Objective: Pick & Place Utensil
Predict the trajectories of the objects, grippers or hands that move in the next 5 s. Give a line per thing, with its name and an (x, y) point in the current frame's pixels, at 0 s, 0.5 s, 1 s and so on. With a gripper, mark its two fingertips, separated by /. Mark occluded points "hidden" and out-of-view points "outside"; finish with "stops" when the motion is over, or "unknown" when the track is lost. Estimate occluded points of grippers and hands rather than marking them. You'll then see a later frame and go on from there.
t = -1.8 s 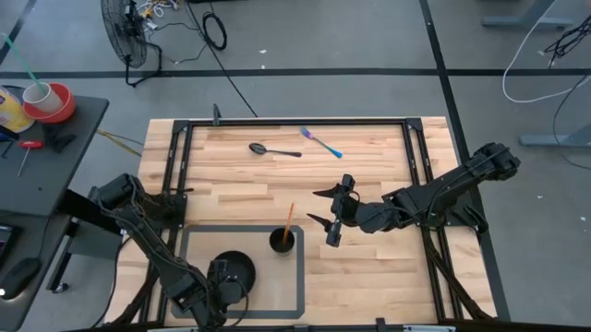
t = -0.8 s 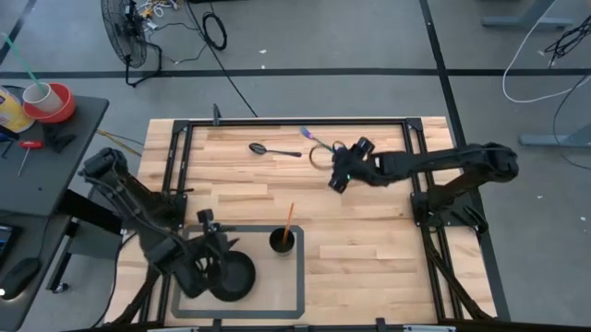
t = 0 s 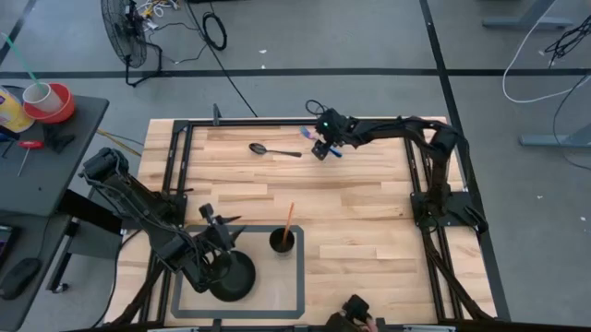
iridescent fork: (320, 142) (320, 142) (326, 148) (331, 153) (332, 159) (332, 165) (332, 165) (332, 163) (335, 149) (329, 145) (323, 143)
robot's left gripper: (241, 216)/(246, 225) (246, 198)/(251, 206) (242, 194)/(247, 202) (242, 194)/(247, 202) (242, 194)/(247, 202) (243, 196)/(247, 205) (248, 206)/(251, 214) (242, 204)/(244, 212) (246, 179)/(247, 185) (262, 130)/(266, 137) (285, 134)/(290, 142)
robot's right gripper: (317, 143)/(326, 133) (325, 146)/(331, 139) (331, 149)/(332, 147) (345, 167)/(346, 165) (346, 174)/(348, 169) (329, 167)/(332, 163) (330, 168)/(333, 164) (331, 166)/(332, 165) (331, 149)/(331, 149) (319, 137)/(319, 136) (316, 147)/(316, 146)

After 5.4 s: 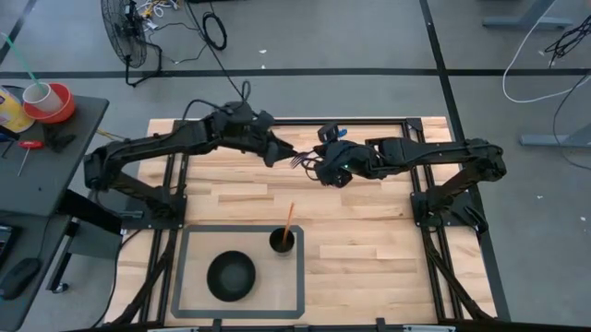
iridescent fork: (319, 148) (315, 147) (310, 148) (284, 161) (258, 175) (241, 189) (241, 203) (241, 207) (242, 196) (253, 195) (260, 197)
robot's left gripper: (293, 149)/(297, 155) (300, 155)/(304, 161) (300, 157)/(301, 160) (296, 155)/(296, 155) (251, 167)/(251, 167) (229, 203)/(229, 204) (233, 210)/(233, 211) (233, 209)/(233, 210) (234, 202)/(233, 203) (254, 198)/(254, 199) (259, 200)/(259, 201)
robot's right gripper: (315, 148)/(315, 148) (311, 148)/(310, 148) (310, 146)/(310, 145) (307, 147)/(305, 144) (300, 157)/(300, 148) (290, 167)/(293, 156) (268, 197)/(270, 188) (266, 199)/(268, 190) (268, 193)/(270, 184) (258, 198)/(260, 188) (259, 204)/(260, 193)

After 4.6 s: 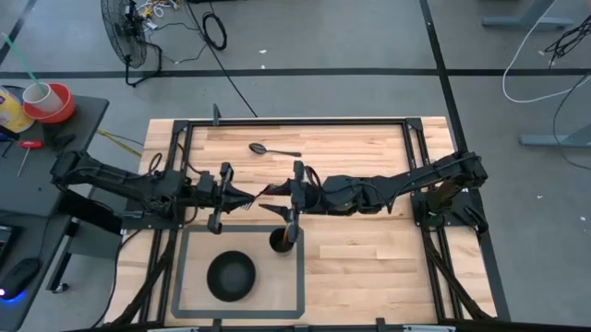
iridescent fork: (258, 196) (261, 197) (262, 198) (267, 200) (269, 202) (269, 203) (264, 205) (242, 212) (234, 243) (230, 257) (229, 266)
robot's left gripper: (255, 198)/(255, 198) (260, 200)/(260, 200) (260, 198)/(260, 200) (256, 182)/(254, 196) (276, 179)/(273, 196) (278, 182)/(276, 194) (277, 187)/(277, 187) (251, 180)/(251, 180) (247, 215)/(247, 215) (236, 229)/(236, 229) (238, 241)/(238, 241)
robot's right gripper: (259, 203)/(260, 192) (259, 203)/(260, 192) (259, 199)/(259, 198) (270, 196)/(270, 196) (265, 203)/(265, 203) (266, 203)/(266, 203) (266, 205)/(266, 202) (275, 200)/(277, 186) (278, 206)/(280, 191) (278, 203)/(280, 188) (277, 193)/(281, 179)

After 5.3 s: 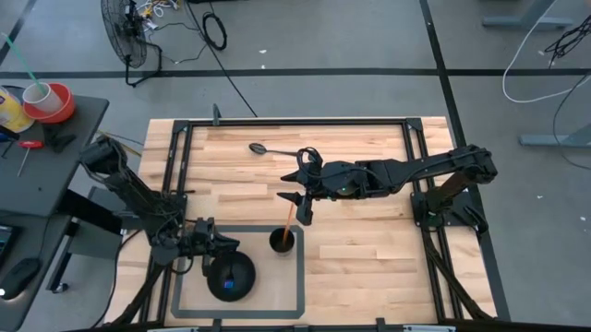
robot's left gripper: (240, 244)/(240, 245) (240, 247)/(240, 248) (240, 247)/(240, 248) (246, 243)/(246, 245) (246, 240)/(247, 241) (247, 239)/(247, 244) (246, 239)/(247, 248) (243, 238)/(243, 251) (239, 231)/(237, 245) (239, 225)/(238, 240) (240, 222)/(240, 236)
robot's right gripper: (277, 193)/(281, 179) (277, 193)/(281, 179) (277, 194)/(281, 180) (277, 194)/(281, 180) (277, 194)/(281, 180) (277, 194)/(281, 180) (280, 195)/(284, 181) (303, 177)/(306, 162) (324, 153)/(329, 140) (315, 152)/(318, 140) (310, 151)/(315, 142)

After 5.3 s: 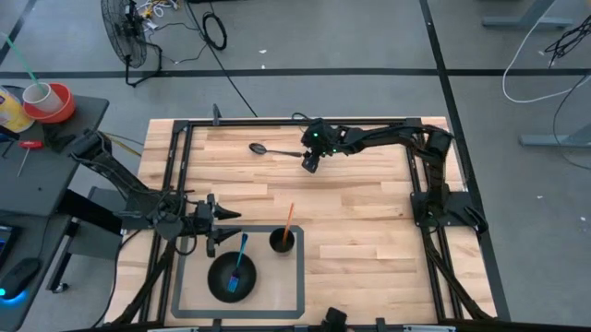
black spoon: (273, 150) (273, 150) (273, 150) (283, 148) (301, 151) (301, 151) (301, 151) (301, 151) (301, 151) (302, 152) (302, 158)
robot's right gripper: (303, 154)/(308, 146) (299, 151)/(303, 141) (299, 152)/(301, 142) (307, 159)/(307, 148) (303, 155)/(307, 145) (306, 160)/(313, 153) (318, 178)/(325, 170) (302, 162)/(310, 155) (304, 161)/(310, 156) (306, 163)/(308, 161) (306, 168)/(307, 167)

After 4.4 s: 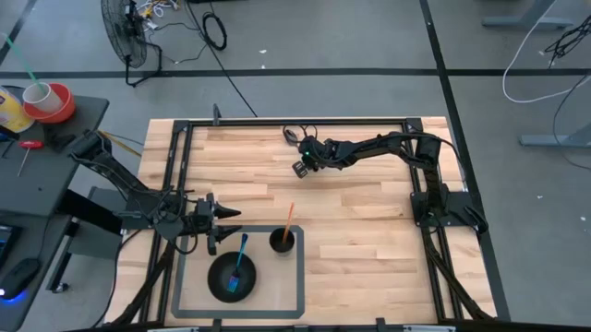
black spoon: (302, 151) (302, 157) (302, 164) (327, 184) (327, 186) (327, 186) (330, 176) (333, 166) (335, 156) (328, 148) (322, 145)
robot's left gripper: (241, 214)/(242, 227) (241, 214)/(243, 227) (246, 213)/(248, 226) (247, 214)/(248, 227) (247, 214)/(248, 227) (247, 214)/(248, 227) (247, 214)/(248, 226) (247, 214)/(249, 226) (255, 202)/(256, 212) (266, 172)/(269, 184) (281, 156)/(286, 167)
robot's right gripper: (306, 162)/(308, 160) (306, 166)/(307, 165) (306, 168)/(307, 167) (331, 191)/(332, 189) (329, 193)/(333, 189) (319, 185)/(323, 181) (320, 186)/(324, 182) (323, 182)/(324, 182) (328, 157)/(329, 157) (324, 144)/(324, 144) (315, 146)/(315, 146)

